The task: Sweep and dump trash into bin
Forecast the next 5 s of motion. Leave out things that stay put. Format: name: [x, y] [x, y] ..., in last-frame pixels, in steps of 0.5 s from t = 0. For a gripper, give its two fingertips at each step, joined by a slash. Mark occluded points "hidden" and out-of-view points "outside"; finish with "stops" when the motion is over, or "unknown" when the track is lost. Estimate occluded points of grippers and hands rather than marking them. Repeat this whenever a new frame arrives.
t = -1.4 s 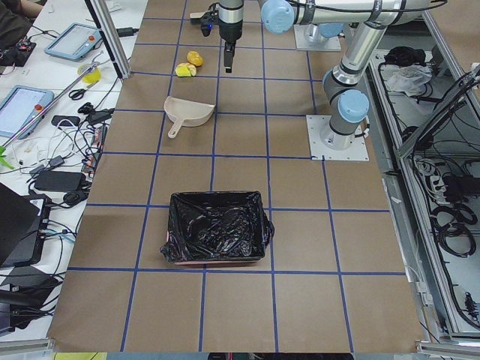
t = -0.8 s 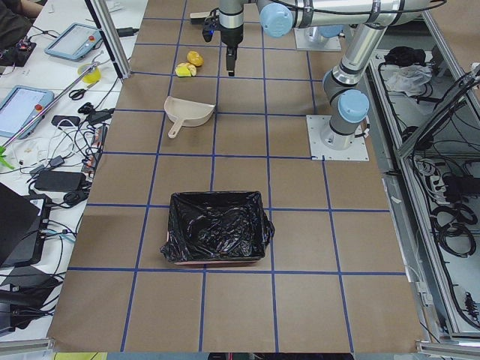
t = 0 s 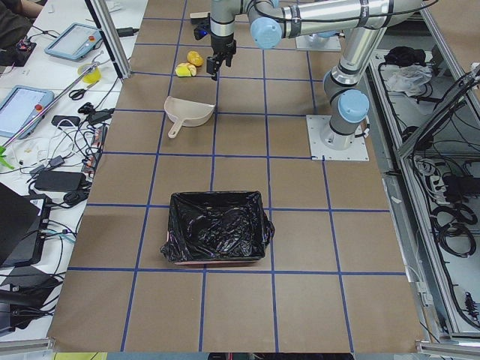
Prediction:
hand brush with black bristles: [206, 16] [206, 16] [206, 16] [206, 16] [205, 15] [203, 14] [203, 20] [204, 34] [199, 51] [197, 57] [197, 61]
robot's left gripper: [207, 83]/[224, 74] [186, 90]/[208, 89] [175, 107]/[195, 107] [166, 116]/[185, 115] [166, 125]/[185, 125] [167, 132]/[185, 131] [169, 132]/[186, 132] [172, 131]/[186, 131] [175, 130]/[182, 130] [175, 127]/[182, 127] [175, 125]/[182, 125]
robot's right gripper: outside outside [226, 10]/[223, 2] [229, 15]/[225, 7] [229, 15]/[227, 11] [226, 13]/[226, 11] [224, 19]/[224, 16] [225, 37]/[226, 34] [221, 55]/[222, 51] [224, 65]/[225, 61] [222, 69]/[223, 65]

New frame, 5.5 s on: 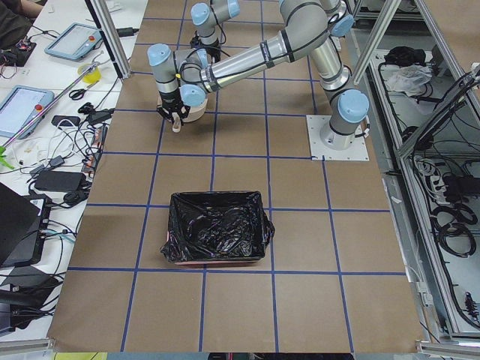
robot's right gripper: [218, 71]/[219, 67] [218, 73]/[218, 69] [219, 78]/[220, 74] [218, 83]/[220, 80] [218, 89]/[220, 86] [216, 93]/[218, 90] [214, 94]/[216, 92] [216, 99]/[218, 97] [218, 106]/[221, 104] [222, 103]/[224, 101] [224, 85]/[226, 83]

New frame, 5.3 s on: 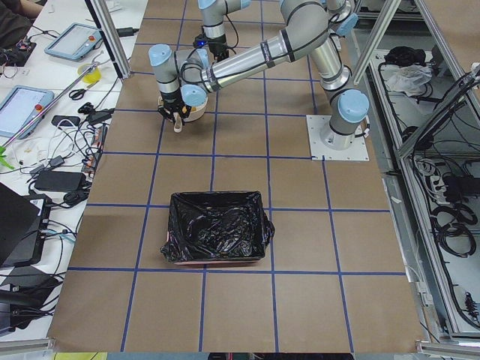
beige dustpan: [181, 110] [181, 108] [180, 106] [177, 105] [175, 112] [179, 127] [194, 150] [209, 172] [215, 192] [219, 210] [223, 228]
hand brush with black bristles: hidden hidden [197, 25] [200, 19] [203, 12] [205, 11] [203, 12] [202, 12] [203, 13] [205, 14] [207, 15]
orange-yellow potato-like lump: [193, 106] hidden hidden hidden hidden [192, 130] [208, 155] [224, 179] [229, 195] [231, 210] [233, 224]
yellow sponge piece: [167, 103] [166, 101] [165, 99] [161, 98] [158, 105] [160, 120] [175, 142] [189, 164] hidden hidden hidden
pale curved croissant piece: hidden hidden hidden hidden hidden hidden hidden [199, 181] [205, 192] [211, 205] [218, 219]
robot's left gripper: [176, 126]/[183, 125] [176, 125]/[183, 125] [176, 123]/[183, 123] [172, 122]/[180, 121] [172, 131]/[179, 130] [178, 156]/[187, 155] [192, 184]/[201, 182] [204, 210]/[214, 209] [205, 238]/[215, 239] [202, 255]/[213, 258] [195, 257]/[206, 261]
robot's right gripper: [224, 78]/[226, 75] [224, 55]/[226, 52] [221, 32]/[222, 29] [222, 18]/[223, 15] [226, 13]/[227, 10] [226, 10]/[227, 7] [228, 10]/[228, 7] [223, 10]/[223, 7] stops

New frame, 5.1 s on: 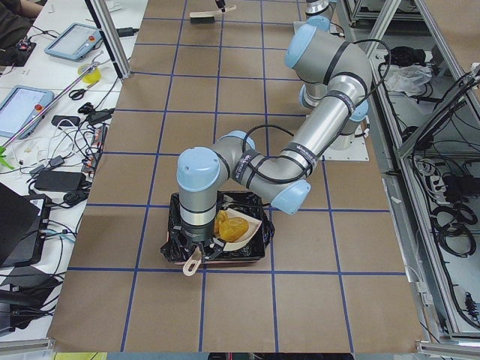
beige dustpan: [224, 232] [217, 235] [209, 237] [201, 240] [193, 235] [190, 232] [187, 221] [182, 177] [178, 144] [174, 122] [178, 113]
orange-yellow potato-like lump: [233, 228] [232, 222] [230, 217] [229, 211] [233, 209] stops
yellow sponge piece: hidden hidden hidden [196, 215] [200, 207] stops
pale curved croissant piece: [220, 222] [214, 223] [207, 223] [201, 224] [217, 218] stops
robot's left gripper: [193, 258]/[204, 261] [182, 258]/[192, 263] [169, 250]/[178, 256] [160, 243]/[168, 249] [151, 233]/[159, 240] [149, 229]/[157, 236] [143, 220]/[151, 227] [142, 187]/[151, 193] [143, 148]/[152, 151] [152, 131]/[160, 132] [162, 127]/[170, 127]
robot's right gripper: [223, 13]/[223, 7] [223, 13]/[223, 6] [219, 1]/outside outside outside outside outside outside stops

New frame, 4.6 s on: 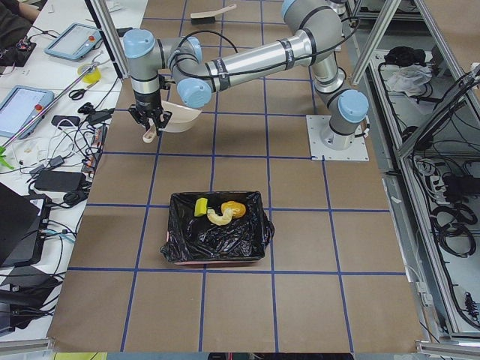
beige dustpan: [174, 119] [178, 113] [181, 109] [182, 111] stops
robot's left gripper: [153, 130]/[161, 131] [163, 127]/[171, 127] [169, 126]/[176, 126] [173, 129]/[179, 128] [172, 130]/[180, 129] [171, 126]/[179, 126] [172, 108]/[180, 106] [180, 86]/[189, 83] [193, 71]/[202, 65] [207, 60]/[216, 50] [220, 58]/[225, 47]

